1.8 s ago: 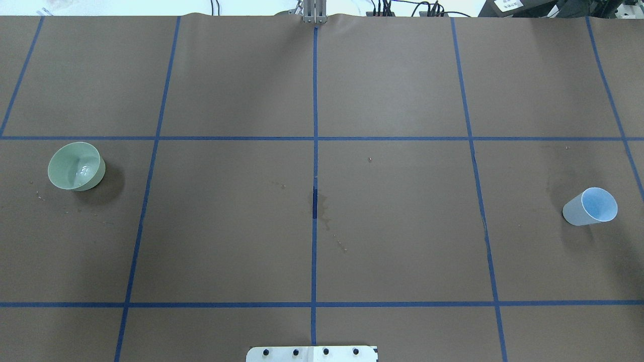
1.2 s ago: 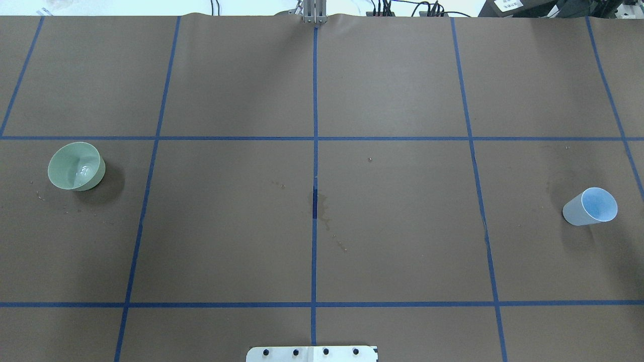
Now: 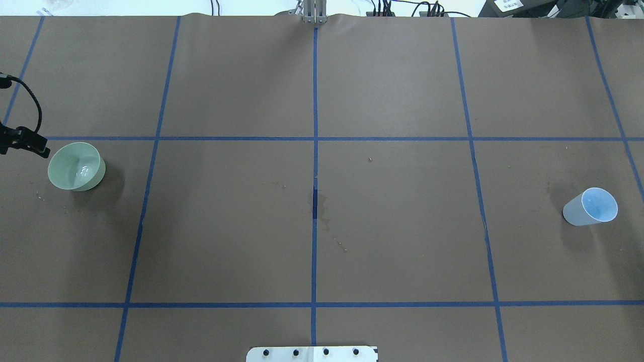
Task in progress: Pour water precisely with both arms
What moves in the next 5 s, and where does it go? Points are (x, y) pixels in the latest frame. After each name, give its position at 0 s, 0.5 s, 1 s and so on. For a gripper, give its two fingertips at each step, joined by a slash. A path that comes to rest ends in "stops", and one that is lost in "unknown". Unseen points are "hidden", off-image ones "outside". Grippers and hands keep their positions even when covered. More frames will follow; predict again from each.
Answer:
pale green bowl: (76, 167) (76, 167) (76, 167) (81, 167) (116, 161) (189, 147) (269, 176) (295, 190) (317, 202) (322, 205) (321, 206)
robot's left gripper: (3, 150)/(42, 154) (13, 149)/(51, 152) (28, 153)/(63, 157) (46, 163)/(68, 165) (81, 166)/(82, 166) (147, 145)/(148, 145) (256, 188)/(257, 188) (295, 208)/(296, 208) (298, 209)/(299, 209) (294, 210)/(297, 209) (275, 204)/(308, 200)

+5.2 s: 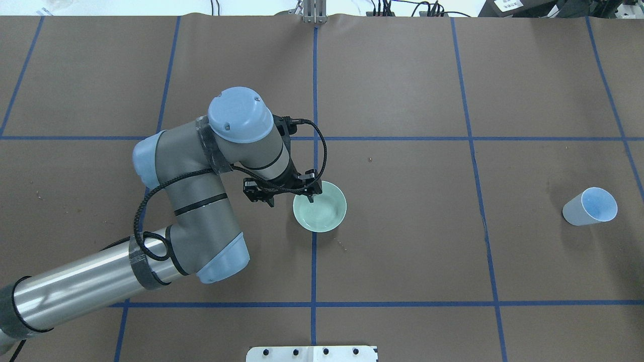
robot's left gripper: (259, 200)/(300, 193) (210, 195)/(252, 185) (203, 191)/(245, 181) (204, 190)/(245, 180) (201, 185)/(242, 175) (198, 181)/(239, 170) (198, 180)/(239, 169) (197, 179)/(239, 168) (197, 178)/(238, 166) (195, 175)/(236, 163) (193, 174)/(235, 162)
robot's right gripper: outside outside outside outside (629, 222)/outside (602, 219)/(622, 198) (599, 219)/(619, 197) (601, 227)/(620, 204) (589, 228)/(608, 204) stops

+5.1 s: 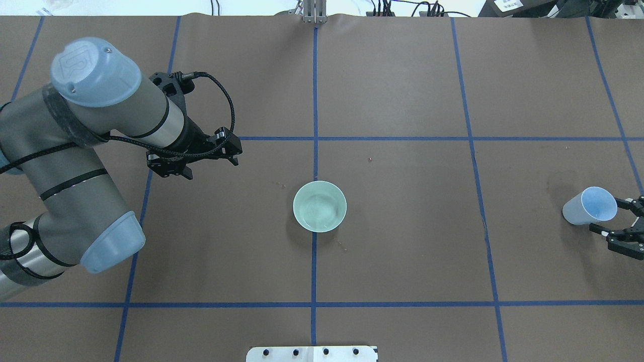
light blue cup: (590, 206) (590, 206) (590, 206) (590, 206) (588, 205) (577, 198) (541, 179) (501, 162) (435, 170) (375, 200) (361, 208)
robot's left gripper: (192, 174)/(234, 162) (191, 173)/(233, 161) (190, 172)/(232, 160) (189, 170)/(230, 158) (187, 171)/(229, 158) (187, 171)/(229, 158) (183, 165)/(226, 152) (160, 143)/(203, 135) (124, 123)/(168, 120) (107, 114)/(150, 113) (100, 115)/(143, 115)
robot's right gripper: (589, 225)/(607, 201) (584, 222)/(603, 198) (581, 221)/(599, 198) (577, 219)/(595, 196) (574, 215)/(589, 195) (565, 207)/(579, 188) (535, 190)/(550, 171) (485, 166)/(503, 148) (405, 183)/(426, 165) (362, 212)/(385, 191) (348, 222)/(369, 200)

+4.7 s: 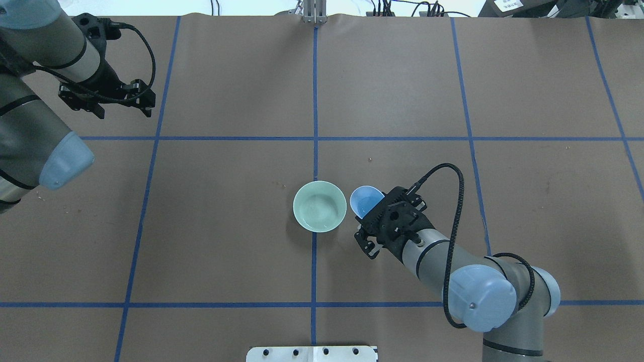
light blue cup: (368, 205) (357, 210) (356, 209) (355, 208) (359, 208) (358, 207) (356, 206) (361, 204) (360, 203) (350, 199) (354, 198)
robot's right gripper: (355, 215)/(378, 194) (349, 224)/(369, 202) (345, 223)/(363, 199) (343, 219)/(360, 194) (349, 219)/(363, 193) (349, 218)/(362, 192) (348, 218)/(359, 190) (353, 217)/(363, 189) (351, 216)/(361, 187) (338, 211)/(352, 184) (341, 208)/(360, 184)

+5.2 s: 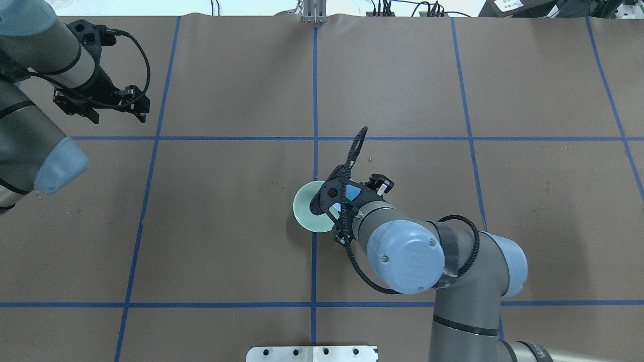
light blue cup: (356, 198) (450, 198) (545, 189) (589, 193) (603, 199) (603, 200) (600, 200) (593, 200) (590, 203) stops
robot's right gripper: (354, 209)/(375, 186) (434, 210)/(455, 190) (532, 195)/(549, 178) (582, 202)/(595, 186) (593, 210)/(607, 192) (591, 210)/(605, 191) (588, 209)/(601, 189) (581, 210)/(593, 190) (577, 213)/(589, 192) stops

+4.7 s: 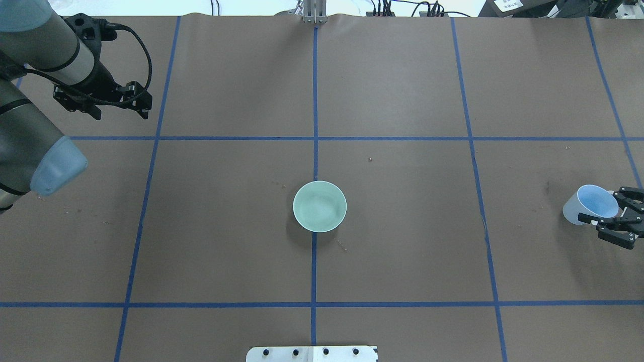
robot's left gripper: (101, 115)/(144, 115) (101, 115)/(145, 115) (102, 115)/(145, 115) (102, 114)/(146, 114) (101, 113)/(145, 113) (98, 112)/(142, 112) (86, 104)/(130, 108) (51, 97)/(95, 106) outside/(30, 104) outside outside
robot's right gripper: (577, 214)/(589, 194) (579, 218)/(593, 195) (585, 225)/(600, 198) (604, 238)/(617, 209) (622, 239)/(636, 212) (629, 221)/outside (628, 181)/outside (640, 125)/outside outside outside outside

